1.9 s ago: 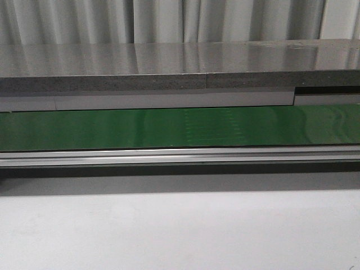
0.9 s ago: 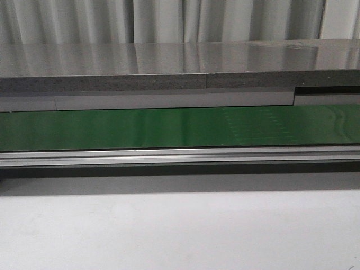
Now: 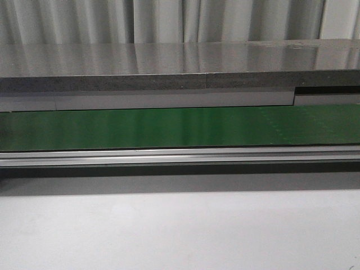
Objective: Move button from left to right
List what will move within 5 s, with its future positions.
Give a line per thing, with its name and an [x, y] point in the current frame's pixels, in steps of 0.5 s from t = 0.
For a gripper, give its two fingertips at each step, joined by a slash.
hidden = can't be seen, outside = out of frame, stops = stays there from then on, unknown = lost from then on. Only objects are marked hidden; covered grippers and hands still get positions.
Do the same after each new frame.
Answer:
black push button with yellow cap: hidden hidden [3, 113] [17, 116] [31, 120] [52, 120] [75, 120] [98, 119] [122, 119] [146, 118] [170, 117]

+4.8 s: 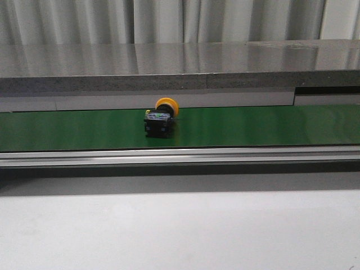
black push button with yellow cap: [161, 118] [184, 117] [208, 116] [231, 116] [255, 115] [277, 112] [292, 97] [340, 49] hidden hidden hidden
robot's right gripper: outside outside outside [353, 32]/outside [276, 82]/[316, 86] [266, 111]/[303, 113] [279, 123]/[304, 123] [333, 60]/[356, 58] outside outside outside

